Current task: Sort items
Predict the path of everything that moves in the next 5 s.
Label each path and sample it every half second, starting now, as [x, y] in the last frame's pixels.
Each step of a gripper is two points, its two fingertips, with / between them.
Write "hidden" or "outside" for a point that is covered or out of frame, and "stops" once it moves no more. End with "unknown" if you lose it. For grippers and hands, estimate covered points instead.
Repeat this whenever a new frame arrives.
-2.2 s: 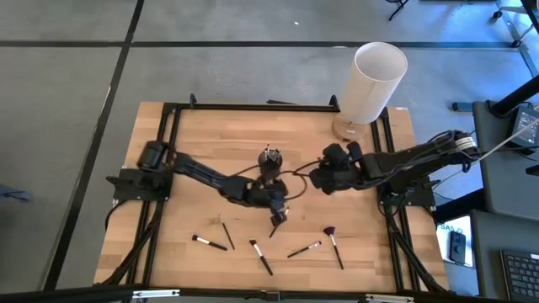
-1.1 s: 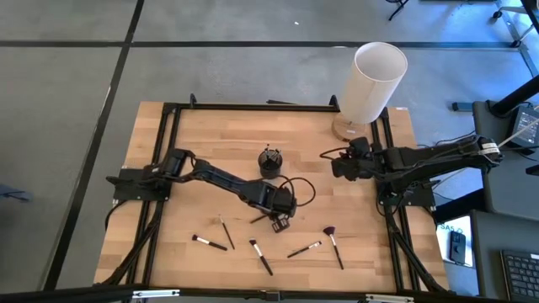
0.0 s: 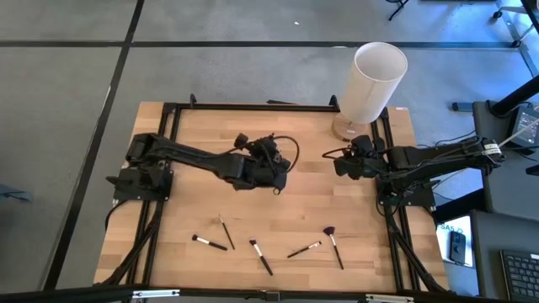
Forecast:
robot's left gripper: [270, 137]/[272, 137] [278, 137]/[280, 138] [281, 143]/[282, 144] [279, 146]/[281, 147] [280, 142]/[285, 146] [297, 170]/[297, 176] [295, 179]/[295, 184] [275, 182]/[274, 184] [273, 182]/[274, 187] stops
robot's right gripper: [342, 149]/[348, 146] [343, 147]/[348, 144] [342, 148]/[348, 145] [329, 156]/[338, 149] [328, 162]/[338, 152] [319, 192]/[322, 176] [310, 189]/[312, 172] [312, 190]/[312, 187] [311, 189]/[311, 178] [310, 167]/[311, 163] [312, 160]/[313, 159]

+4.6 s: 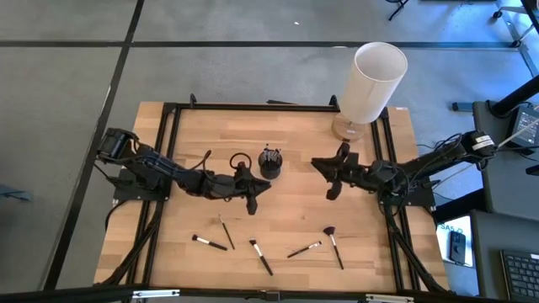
thick makeup brush with silver band: [209, 242] [209, 242] [209, 242] [209, 242] [209, 242] [209, 242] [209, 242] [209, 242] [219, 226] [239, 181] [246, 146]
robot's left gripper: [270, 184]/[271, 186] [270, 184]/[271, 187] [270, 181]/[272, 184] [268, 180]/[270, 182] [244, 207]/[246, 209] [214, 228]/[215, 230] [203, 236]/[203, 243] [200, 238]/[199, 246] [207, 226]/[206, 228] [238, 168]/[237, 169] [237, 132]/[235, 132]
robot's right gripper: [312, 163]/[312, 160] [312, 161]/[313, 159] [315, 156]/[316, 154] [318, 150]/[319, 149] [312, 166]/[312, 164] stops

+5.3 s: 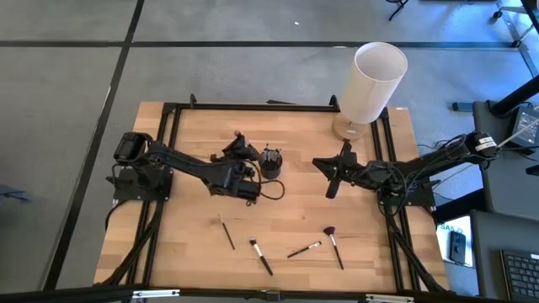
thick makeup brush with silver band: [248, 145] [257, 148] hidden [265, 158] stops
thick makeup brush with silver band: [261, 257] [261, 257] [261, 257] [261, 257] [261, 257] [261, 257] [261, 257] [261, 256] [265, 245] [269, 212] [261, 183]
robot's left gripper: [243, 136]/[241, 137] [259, 144]/[257, 144] [260, 138]/[257, 139] [265, 136]/[260, 139] [266, 158]/[267, 165] [241, 209]/[244, 213] [254, 235]/[252, 243] [258, 243]/[253, 250] [256, 238]/[255, 239] [269, 199]/[269, 199] [268, 157]/[267, 157]

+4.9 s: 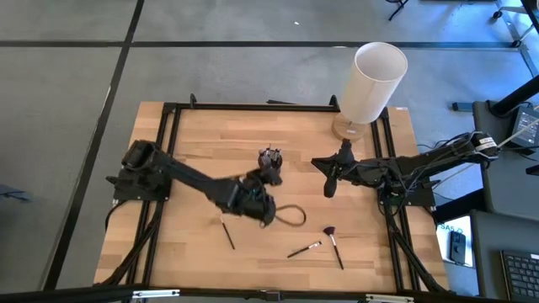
thick makeup brush with silver band: [269, 173] [231, 224] stops
thin pale-tipped makeup brush: [227, 232] [227, 232] [222, 245] hidden hidden hidden hidden hidden [195, 222] [203, 215] [216, 199]
robot's left gripper: [269, 164]/[268, 164] [268, 155]/[268, 156] [221, 207]/[222, 211] [219, 246]/[218, 252] [214, 268]/[213, 277] [208, 239]/[208, 245] [187, 224]/[189, 229] [183, 223]/[184, 227] [183, 220]/[184, 224] [184, 221]/[184, 221] [218, 186]/[218, 186]

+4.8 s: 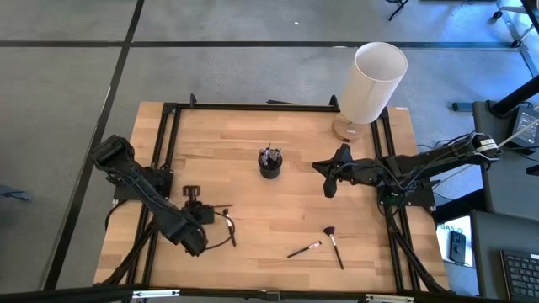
thin pale-tipped makeup brush: [214, 207] [219, 188] hidden [216, 168] hidden hidden [251, 133] [265, 132] hidden hidden hidden
robot's left gripper: [202, 206]/[202, 206] [222, 167]/[222, 167] [213, 171]/[215, 175] [199, 168]/[201, 173] [201, 172]/[201, 173] [211, 163]/[211, 163] [232, 128]/[232, 128] [247, 122]/[247, 123] [254, 134]/[254, 134] [258, 138]/[256, 139] [254, 130]/[252, 134]

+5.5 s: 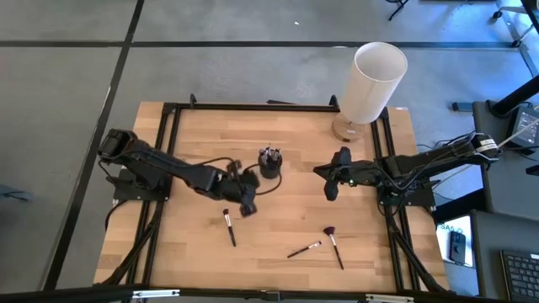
thick makeup brush with silver band: [230, 227] [230, 227] [230, 227] [230, 227] [229, 227] [229, 229] [229, 230] [229, 230] [229, 230] [239, 211] [254, 183]
robot's left gripper: [255, 183]/[257, 189] [226, 201]/[228, 207] [221, 202]/[228, 208] [220, 206]/[229, 210] [220, 208]/[225, 210] [227, 204]/[227, 204] [225, 212]/[226, 213] [226, 212]/[222, 220] [223, 214]/[219, 219] [228, 205]/[227, 205] [252, 151]/[251, 151]

